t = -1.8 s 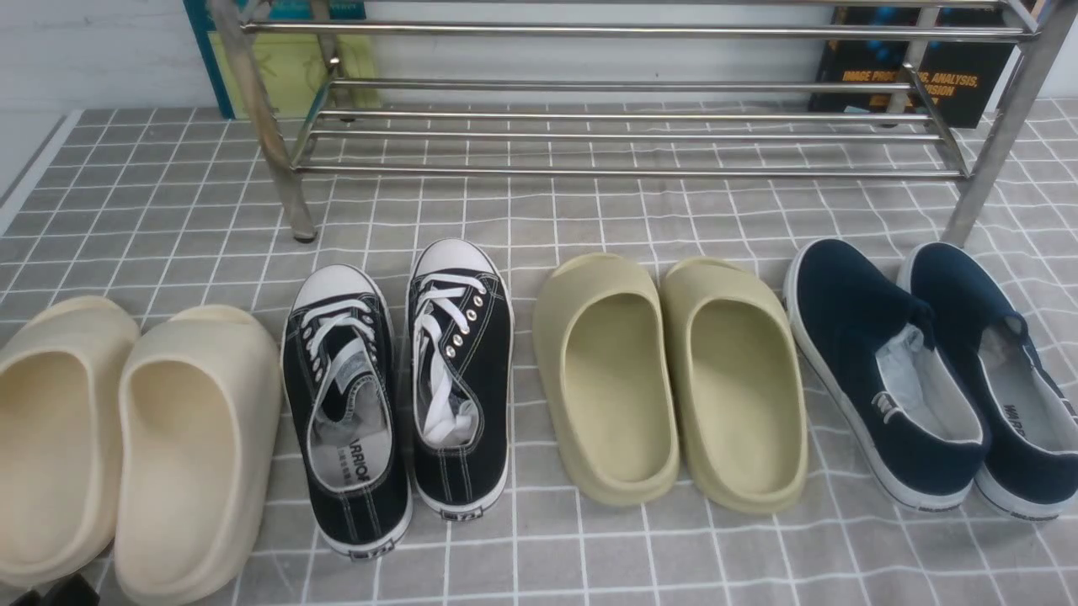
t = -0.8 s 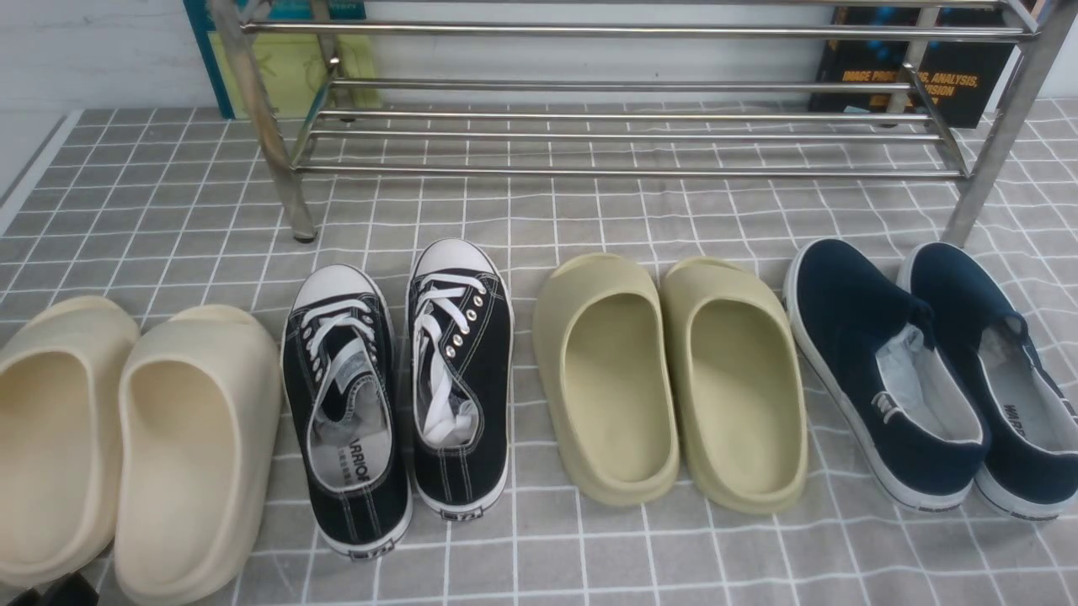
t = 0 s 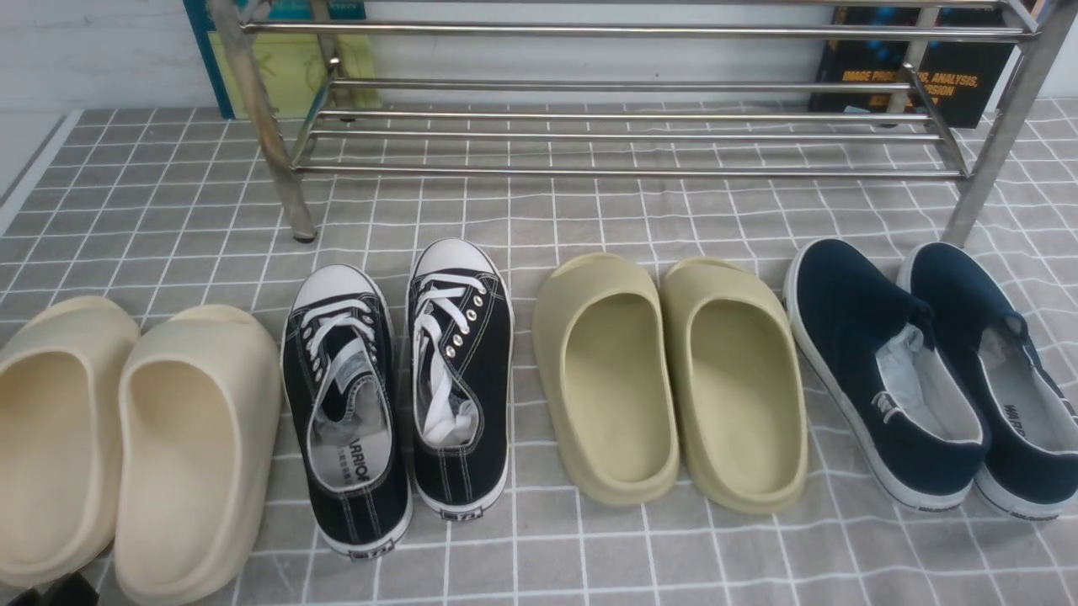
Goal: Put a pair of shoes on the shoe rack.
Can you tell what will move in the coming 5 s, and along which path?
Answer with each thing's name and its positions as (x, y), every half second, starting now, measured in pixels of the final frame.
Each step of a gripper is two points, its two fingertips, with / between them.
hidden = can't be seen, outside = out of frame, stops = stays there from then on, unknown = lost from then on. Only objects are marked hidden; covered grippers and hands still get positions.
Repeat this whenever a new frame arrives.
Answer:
black lace-up sneaker: (347, 412) (347, 412) (347, 412) (347, 412) (347, 412) (347, 412) (347, 412) (358, 354) (377, 255) (395, 157) (407, 119)
robot's left gripper: outside/(97, 596) outside/(99, 595) (103, 577)/(126, 556) (62, 505)/(34, 478) (94, 397)/(96, 395) (150, 472)/(159, 471) (271, 470)/(344, 454) (311, 459)/(311, 459) (296, 231)/(296, 231) (353, 182)/(353, 182) (378, 148)/(379, 148)

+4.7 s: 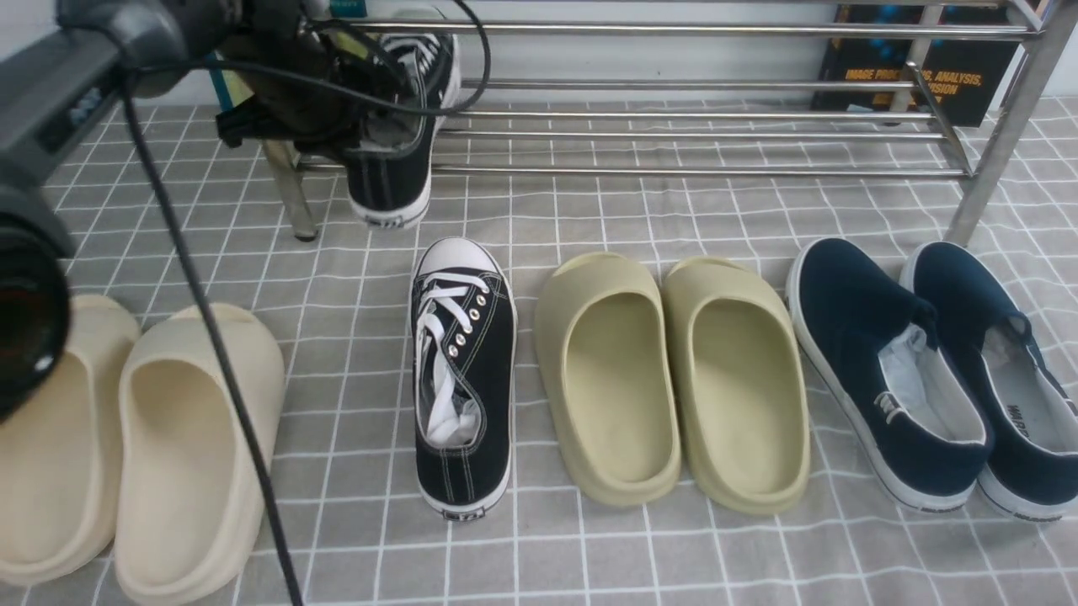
black lace-up sneaker: (460, 379) (460, 379) (460, 379) (460, 379) (460, 379) (460, 341) (502, 259) (517, 177) (521, 127) (505, 115) (504, 120)
robot's left gripper: (365, 153)/(365, 153) (376, 142)/(385, 139) (279, 58)/(323, 51) (279, 248)/(328, 241) (409, 413)/(450, 410) (426, 379)/(426, 379) (462, 241)/(462, 241) (488, 187)/(488, 187) (494, 145)/(494, 145) (476, 115)/(484, 111) (444, 86)/(477, 75)

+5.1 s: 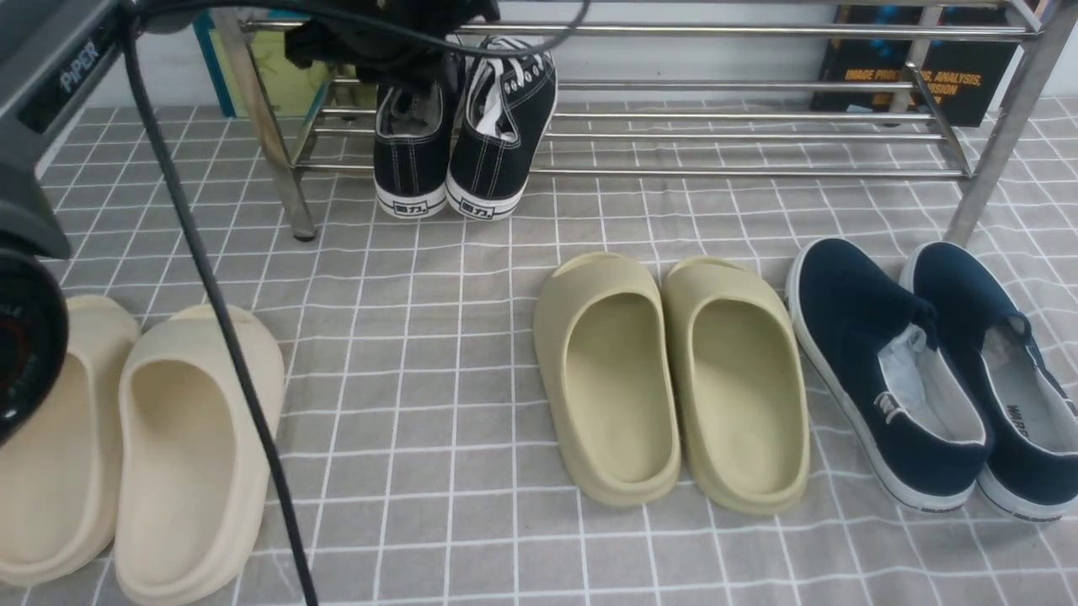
robot's left gripper: (446, 90)/(467, 85) (508, 233)/(508, 233) (522, 207)/(522, 207) outside (114, 108)/(114, 108) outside outside (9, 445)/(9, 445) (10, 546)/(10, 546) outside outside

